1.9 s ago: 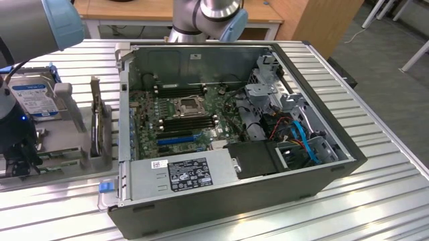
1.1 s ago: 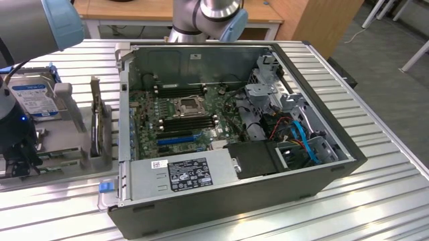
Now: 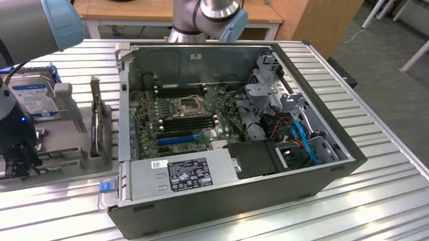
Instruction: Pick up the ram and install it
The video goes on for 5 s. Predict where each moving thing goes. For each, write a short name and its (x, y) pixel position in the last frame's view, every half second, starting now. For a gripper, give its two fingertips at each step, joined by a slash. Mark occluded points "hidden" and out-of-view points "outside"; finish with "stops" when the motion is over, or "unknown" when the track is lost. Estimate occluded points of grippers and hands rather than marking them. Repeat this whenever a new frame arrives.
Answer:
green RAM stick: (38, 169) (38, 169) (38, 169) (38, 169) (37, 168) (35, 164) (32, 160) (30, 156) (29, 152) (27, 147) (25, 141)
gripper: (36, 167)/(34, 176) (35, 170)/(35, 173) (35, 171)/(35, 172) (35, 171)/(35, 172) (34, 169)/(33, 170) (30, 165)/(30, 166) (27, 162)/(26, 162) (22, 157)/(22, 158) (18, 153)/(18, 154) (13, 148)/(13, 149) (7, 143)/(7, 144)

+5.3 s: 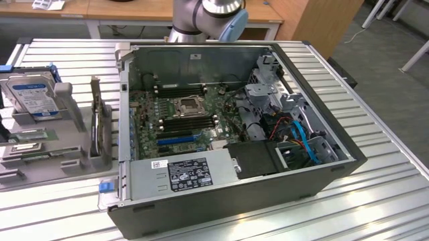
green RAM stick: (23, 137) (21, 132) (19, 128) (17, 124) (16, 120) (15, 116) (14, 112) (15, 110) (19, 110) (24, 109) (35, 107)
gripper: (4, 139)/(3, 140) outside outside outside outside outside outside outside outside (15, 108)/(14, 109) (30, 106)/(30, 107)

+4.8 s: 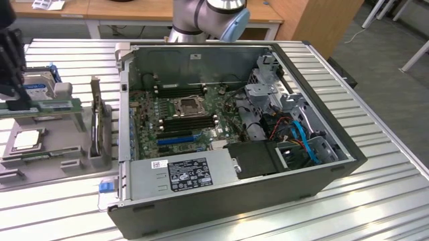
green RAM stick: (31, 108) (42, 106) (56, 105) (64, 104) (75, 102) (86, 101) (101, 100) (117, 99) (131, 97) (146, 96) (160, 95)
gripper: (24, 107)/(24, 108) (38, 105)/(38, 106) (51, 104)/(51, 105) (62, 103)/(61, 103) (71, 101)/(70, 102) (81, 100)/(80, 101) (95, 99)/(94, 100) (110, 98)/(110, 99) (124, 97)/(124, 98) (139, 96)/(139, 97) (152, 96)/(152, 96)

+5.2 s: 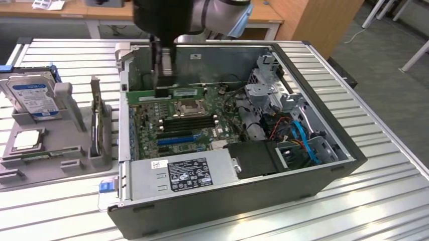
green RAM stick: (165, 94) (176, 93) (188, 92) (200, 91) (199, 87) (199, 83) (198, 79) (198, 75) stops
gripper: (158, 95)/(158, 96) (171, 94)/(171, 95) (184, 93)/(184, 93) (196, 92)/(196, 92) (199, 91)/(199, 92) (197, 85)/(197, 86) (195, 79)/(195, 79) (194, 73)/(194, 74) stops

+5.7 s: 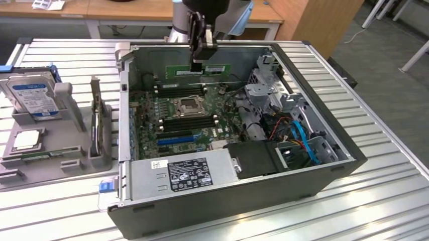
green RAM stick: (198, 71) (198, 71) (197, 74) (197, 78) (197, 81) (196, 84) (196, 87) (195, 90) (194, 93) (194, 96) (193, 100)
gripper: (194, 70)/(194, 70) (194, 70)/(194, 70) (194, 73)/(194, 73) (193, 76)/(194, 77) (193, 80)/(193, 80) (193, 83)/(193, 84) (192, 87)/(192, 87) (192, 90)/(192, 91) (191, 94)/(191, 94) (190, 97)/(190, 97) (190, 100)/(190, 101)

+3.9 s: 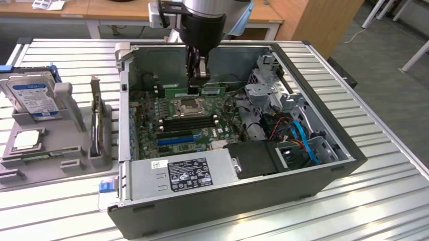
green RAM stick: (194, 92) (194, 96) (193, 99) (192, 102) (192, 106) (191, 109) (191, 112) stops
gripper: (191, 93)/(191, 94) (190, 96)/(191, 97) (190, 99)/(190, 100) (190, 102)/(190, 103) (189, 105)/(189, 106) (189, 108)/(189, 109) (188, 111)/(188, 112) (188, 114)/(188, 114) stops

